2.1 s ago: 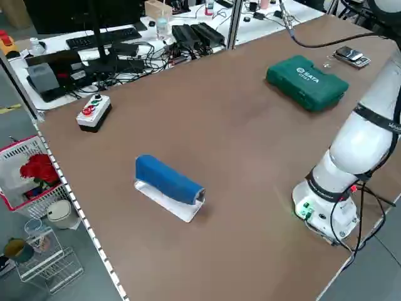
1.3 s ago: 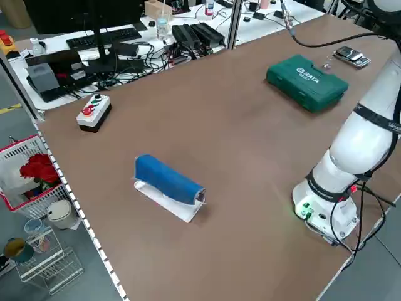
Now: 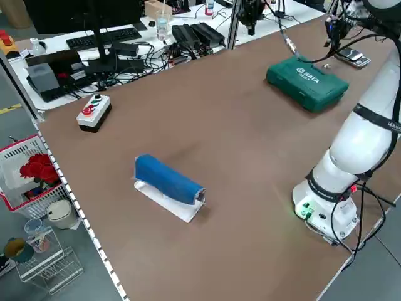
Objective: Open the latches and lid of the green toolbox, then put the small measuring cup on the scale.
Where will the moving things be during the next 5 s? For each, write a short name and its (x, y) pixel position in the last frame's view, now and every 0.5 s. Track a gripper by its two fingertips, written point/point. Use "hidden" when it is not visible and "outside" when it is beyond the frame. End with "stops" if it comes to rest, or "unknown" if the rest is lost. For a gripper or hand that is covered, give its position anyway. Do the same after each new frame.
left gripper: (250, 35)/(253, 34) (251, 39)/(254, 38) (253, 43)/(256, 42) (254, 47)/(258, 46) stops
right gripper: (327, 56)/(330, 57) (325, 61)/(329, 62) (324, 66)/(327, 68) (322, 71)/(325, 73) (320, 71)/(324, 72) (319, 71)/(323, 72) (319, 71)/(323, 72) (319, 68)/(322, 69) (318, 64)/(321, 66) (318, 60)/(321, 62) (318, 54)/(321, 56)

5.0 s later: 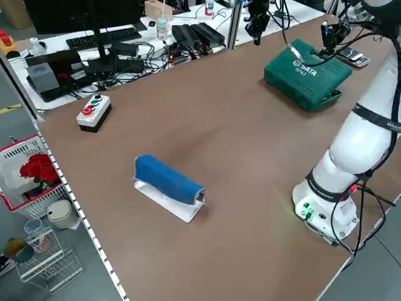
green toolbox: (307, 76) (306, 75) (306, 73) (305, 73) (304, 72) (303, 72) (302, 72) (299, 74) (297, 76) (296, 78) (296, 81)
left gripper: (256, 45)/(259, 45) (256, 49)/(260, 48) (256, 52)/(259, 51) (256, 53)/(260, 52) (260, 52)/(263, 52) (264, 55)/(267, 54) (267, 60)/(270, 59) (268, 63)/(271, 62) (269, 65)/(272, 64) (267, 68)/(271, 66) (266, 70)/(269, 69)
right gripper: (318, 54)/(321, 56) (317, 51)/(320, 53) (315, 48)/(318, 51) (314, 45)/(318, 49) (313, 42)/(318, 46) (312, 39)/(317, 44) (309, 36)/(314, 43) (305, 36)/(310, 45) (301, 37)/(305, 47) outside outside

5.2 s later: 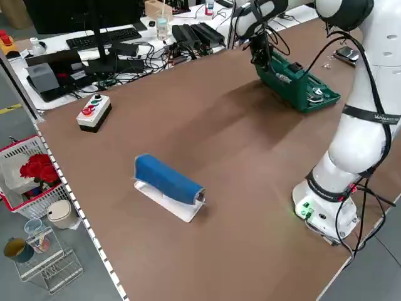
green toolbox: (296, 82) (296, 82) (296, 83) (296, 85) (295, 87) (294, 87) (292, 87) (291, 87) (290, 88) stops
left gripper: (265, 71)/(268, 70) (265, 72)/(268, 71) (262, 74)/(265, 73) (257, 78)/(260, 77) (254, 81)/(257, 79) (253, 82)/(256, 80) (252, 83)/(255, 82) (250, 85)/(253, 84) (247, 88)/(252, 86) (241, 77)/(249, 73) (235, 66)/(246, 60)

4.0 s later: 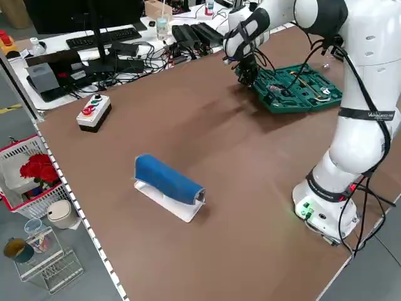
small clear measuring cup: (328, 62) (328, 62) (328, 62) (328, 62) (327, 63) (328, 61) (333, 56) (339, 50) (345, 44) (348, 44) (351, 46)
left gripper: (247, 88)/(252, 86) (241, 77)/(249, 73) (235, 66)/(246, 60) (229, 53)/(243, 46) (224, 31)/(240, 23) outside outside outside outside outside outside
right gripper: (321, 54)/(326, 56) (322, 56)/(327, 58) (323, 58)/(328, 60) (324, 60)/(329, 62) (325, 60)/(329, 61) (326, 59)/(329, 60) (331, 53)/(335, 55) (337, 47)/(341, 48) (343, 41)/(347, 42) (347, 41)/(351, 42) (350, 43)/(354, 44)

